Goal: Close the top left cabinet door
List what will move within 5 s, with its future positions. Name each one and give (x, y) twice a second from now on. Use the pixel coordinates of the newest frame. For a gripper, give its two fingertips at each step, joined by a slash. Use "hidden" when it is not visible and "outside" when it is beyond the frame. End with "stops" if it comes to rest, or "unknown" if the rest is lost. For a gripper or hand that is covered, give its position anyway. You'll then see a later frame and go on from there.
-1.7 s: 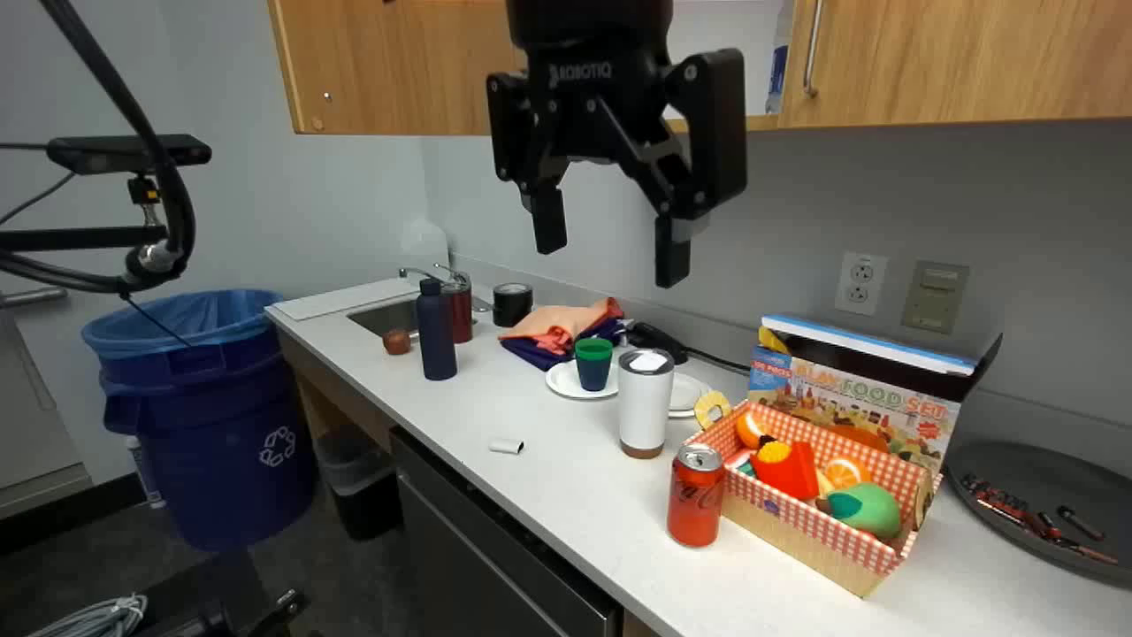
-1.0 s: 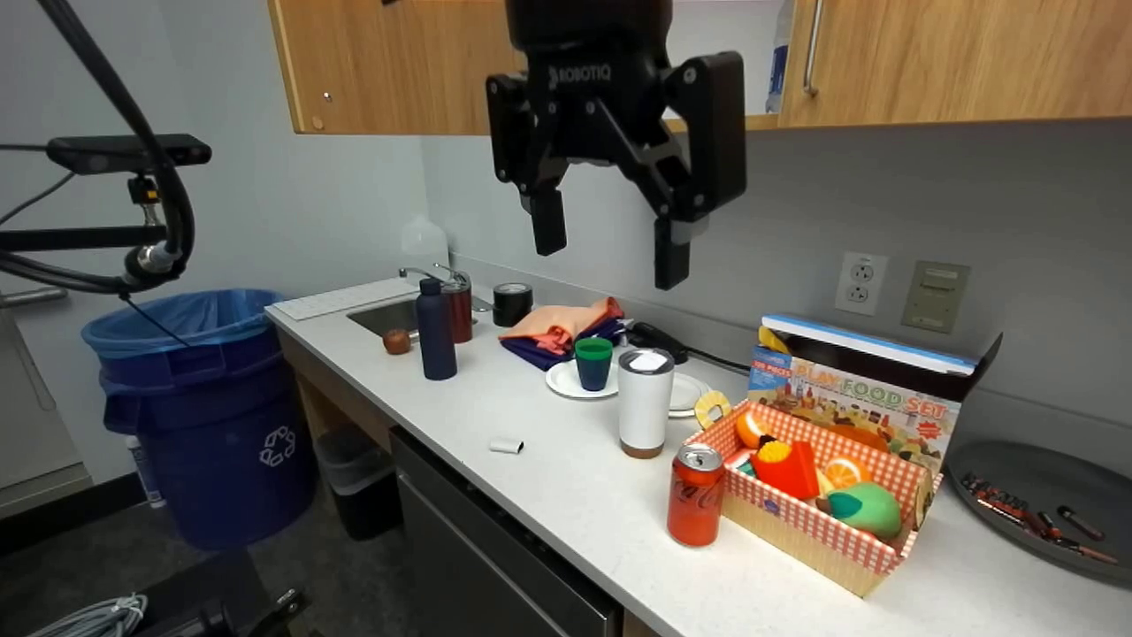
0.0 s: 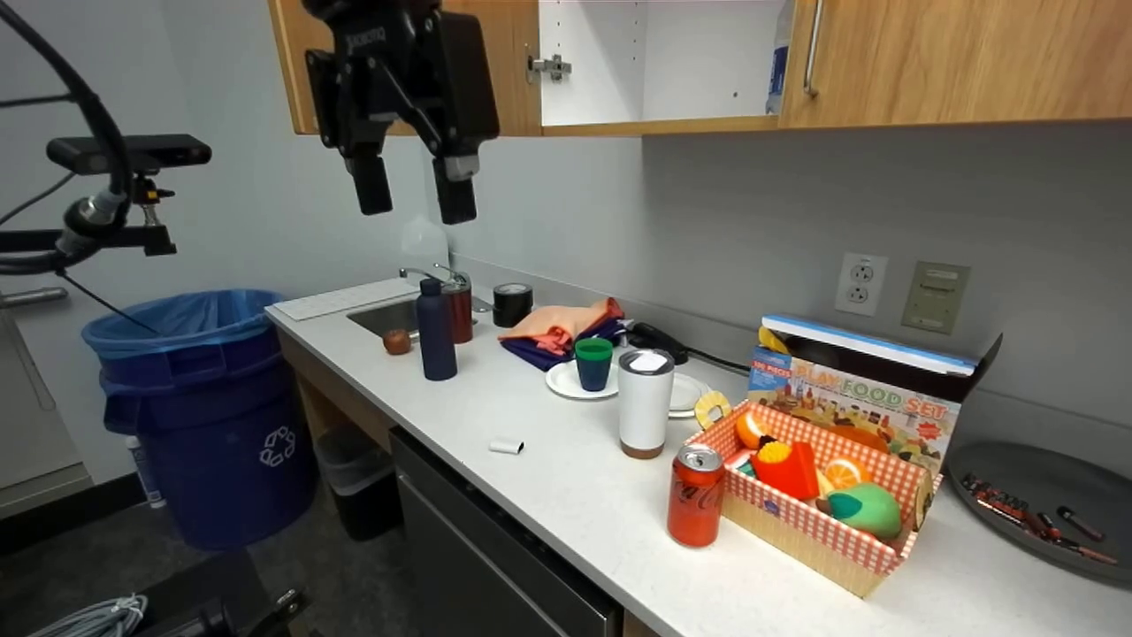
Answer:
wooden cabinet door: (410, 65) (410, 65) (410, 65) (410, 65) (410, 65) (411, 65) (417, 65) (437, 65) (468, 65) (501, 64) (538, 64)
black two-finger gripper: (379, 212)/(458, 221) (320, 208)/(402, 221) (243, 181)/(329, 191) (230, 138)/(315, 138) (252, 93)/(333, 87) (275, 55)/(354, 46) (300, 49)/(385, 41) (338, 45)/(419, 20) (404, 41)/(469, 3) (468, 39)/(504, 0) (524, 30)/(522, 0)

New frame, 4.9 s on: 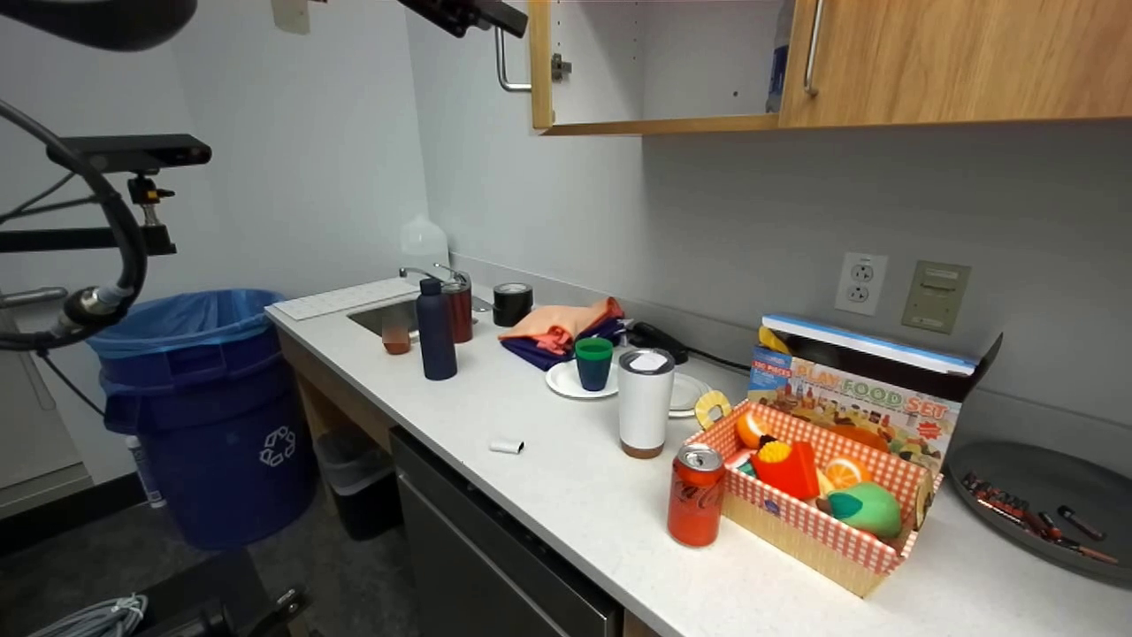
wooden cabinet door: (538, 64) (538, 64) (538, 64) (538, 64) (538, 64) (538, 64) (538, 64) (547, 64) (573, 64) (591, 64) (597, 64)

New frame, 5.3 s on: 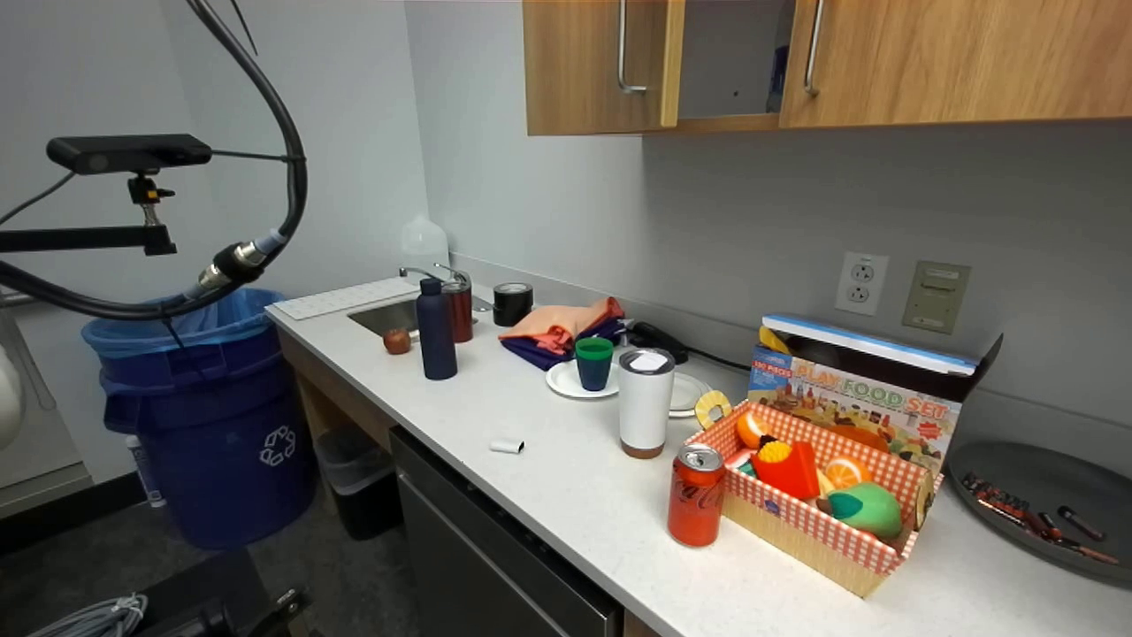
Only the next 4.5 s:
wooden cabinet door: (603, 64) (645, 64) (652, 64) stops

